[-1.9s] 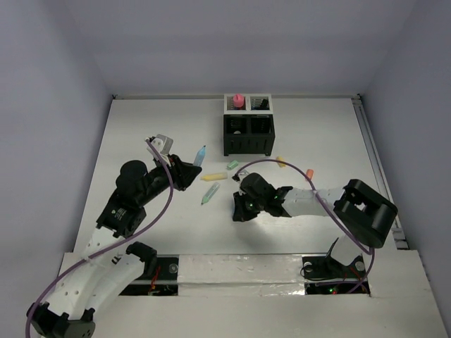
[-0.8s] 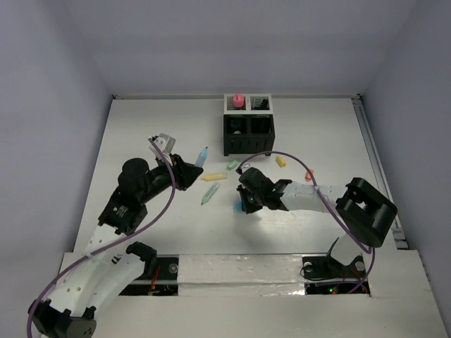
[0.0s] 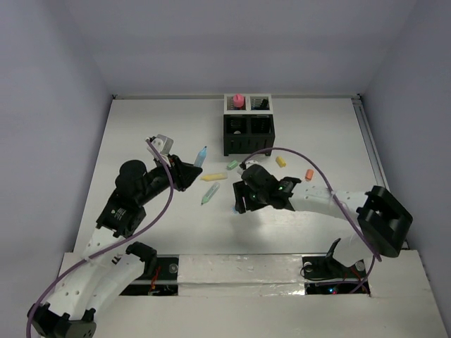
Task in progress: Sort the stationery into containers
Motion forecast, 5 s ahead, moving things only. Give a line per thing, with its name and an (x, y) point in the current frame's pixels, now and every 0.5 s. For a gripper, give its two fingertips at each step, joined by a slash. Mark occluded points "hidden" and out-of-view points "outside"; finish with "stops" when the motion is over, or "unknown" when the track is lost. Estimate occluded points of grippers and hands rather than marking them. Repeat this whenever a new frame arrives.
blue highlighter: (200, 158) (199, 158) (199, 158) (198, 157) (196, 155) (189, 152) (187, 151) (186, 150) (186, 149) (185, 149) (182, 150)
blue cap: (237, 207) (237, 207) (237, 207) (237, 206) hidden (201, 126) (194, 126) (192, 128) (190, 129) (188, 133) (184, 136)
robot's left gripper: (198, 166)/(200, 168) (197, 166)/(200, 167) (197, 166)/(199, 167) (196, 166)/(199, 167) (195, 164)/(198, 165) (188, 160)/(191, 161) (187, 159)/(190, 160) (186, 158)/(188, 159) (185, 158)/(188, 159) (184, 157)/(186, 158) (181, 159)/(184, 160)
robot's right gripper: (236, 208)/(250, 204) (229, 209)/(243, 206) (230, 205)/(240, 202) (235, 201)/(240, 200) (217, 143)/(223, 142) (197, 124)/(202, 123) (193, 122)/(198, 122) (189, 126)/(194, 126) (189, 127)/(193, 126) (185, 131)/(189, 131) (181, 137)/(185, 137)

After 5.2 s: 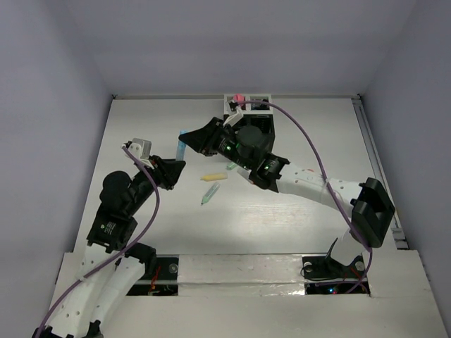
blue highlighter: (180, 150) (184, 154) (186, 156) (185, 160) (215, 143) (244, 125) (255, 122) (262, 121) (262, 123) hidden hidden
blue cap: (183, 137) (187, 142) (188, 144) (188, 149) (219, 129) (250, 110) (260, 106) (264, 106) (264, 109) hidden hidden
robot's left gripper: (180, 159)/(183, 160) (183, 163)/(185, 163) (184, 164)/(187, 165) (185, 168)/(188, 169) (193, 163)/(197, 165) (177, 158)/(199, 168) (176, 160)/(199, 168) (172, 158)/(196, 164) stops
robot's right gripper: (179, 137)/(182, 138) (184, 143)/(187, 143) (185, 146)/(189, 147) (183, 152)/(187, 153) (198, 144)/(202, 144) (251, 104)/(256, 106) (272, 101)/(277, 102) (266, 103)/(271, 103) (263, 99)/(268, 99) (258, 106)/(272, 105) (263, 120)/(263, 120)

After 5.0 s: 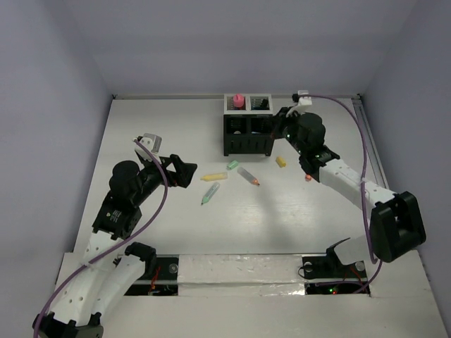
orange highlighter: (248, 176) (248, 176) (248, 176) (250, 176) (248, 178) (231, 180) (227, 183) (226, 181) (211, 163) (206, 162) (209, 158)
robot's left gripper: (172, 158)/(196, 164) (170, 158)/(194, 163) (173, 160)/(196, 164) (175, 161)/(198, 165) (192, 163)/(209, 166) (212, 170)/(217, 169) (218, 175)/(219, 175) (216, 171)/(218, 171) (193, 156)/(194, 156) stops
robot's right gripper: (263, 120)/(263, 120) (229, 181)/(240, 176) (250, 176)/(262, 172) (249, 178)/(253, 176) (242, 182)/(245, 179) (226, 184)/(229, 180) (224, 187)/(227, 183) (221, 187)/(231, 174) (215, 180)/(226, 165) (205, 171)/(209, 159) (203, 161)/(204, 160)

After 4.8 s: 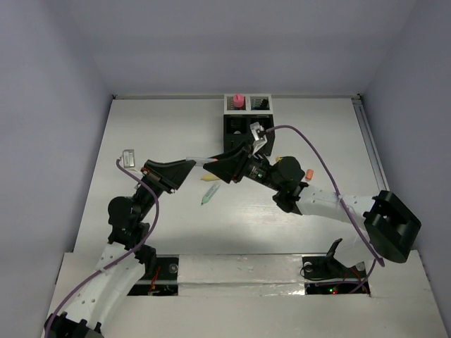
orange highlighter: (203, 161) (222, 152) (234, 160) (230, 180) (223, 182) (217, 177) (209, 173) (203, 171) stops
orange cap: (309, 175) (309, 175) (309, 175) (309, 175) (309, 175) (309, 175) (309, 175) (309, 175) (310, 175) (310, 175) (291, 165)
robot's left gripper: (193, 158)/(194, 159) (198, 162)/(200, 164) (208, 180)/(214, 190) (213, 186)/(217, 194) (218, 192)/(220, 195) (218, 193)/(219, 195) (206, 182)/(208, 184) (201, 182)/(203, 183) stops
robot's right gripper: (203, 163)/(205, 159) (208, 156)/(209, 155) (235, 169)/(236, 168) (228, 183)/(228, 182) (220, 187)/(220, 185) (219, 188)/(219, 185) (251, 152)/(260, 148) (310, 164)/(319, 168) (307, 173)/(320, 178) (309, 172)/(317, 175) (305, 168)/(310, 169)

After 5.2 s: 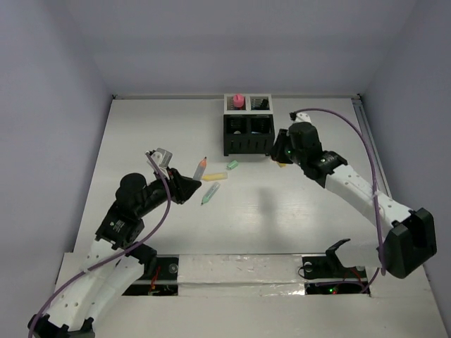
orange highlighter: (200, 170) (192, 165) (192, 165) (188, 162) (186, 161) (182, 162) (178, 162) (178, 161) (179, 163) (183, 165) (211, 145)
orange cap: (273, 156) (215, 139) (197, 139) (192, 142) (189, 148) (185, 151) (180, 152) (179, 151) (181, 154) (186, 156) (217, 134)
robot's left gripper: (197, 180)/(200, 181) (191, 175)/(194, 176) (190, 175)/(193, 175) (186, 172)/(189, 173) (185, 172)/(187, 173) (181, 173)/(184, 173) (177, 173)/(179, 173) (177, 171)/(179, 171) (178, 176)/(180, 176) (178, 177)/(181, 177) (175, 161)/(189, 163)
robot's right gripper: (272, 150)/(277, 150) (213, 132)/(217, 132) (194, 132)/(198, 133) (190, 137)/(194, 137) (188, 141)/(192, 141) (181, 146)/(185, 147) (176, 150)/(179, 150) (176, 148)/(180, 149) (179, 156)/(183, 156) (182, 158)/(185, 159) (210, 133)/(213, 133)

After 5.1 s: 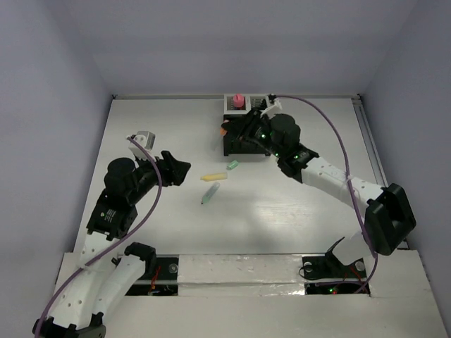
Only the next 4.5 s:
orange highlighter: (218, 139) (254, 105) (266, 118) (266, 131) (266, 133) (266, 132) (266, 132) (266, 132) (266, 132) hidden
orange cap: (224, 128) (260, 93) hidden (266, 127) stops
yellow highlighter: (214, 177) (214, 177) (214, 177) (214, 177) (214, 177) (214, 177) (214, 176) (214, 173) (209, 159) (201, 136)
robot's left gripper: (172, 161)/(189, 163) (171, 165)/(194, 169) (169, 165)/(193, 169) (167, 165)/(192, 168) (164, 164)/(189, 166) (152, 164)/(178, 162) (150, 164)/(176, 161) (152, 164)/(177, 162) (155, 163)/(181, 163) (171, 164)/(190, 166)
robot's right gripper: (223, 124)/(226, 125) (262, 88)/(267, 89) (267, 100)/(272, 99) (262, 111)/(275, 110) (228, 129)/(231, 126) (218, 174)/(223, 164) (211, 182)/(216, 171) (212, 176)/(213, 172) (208, 160)/(211, 156) (196, 143)/(200, 141)

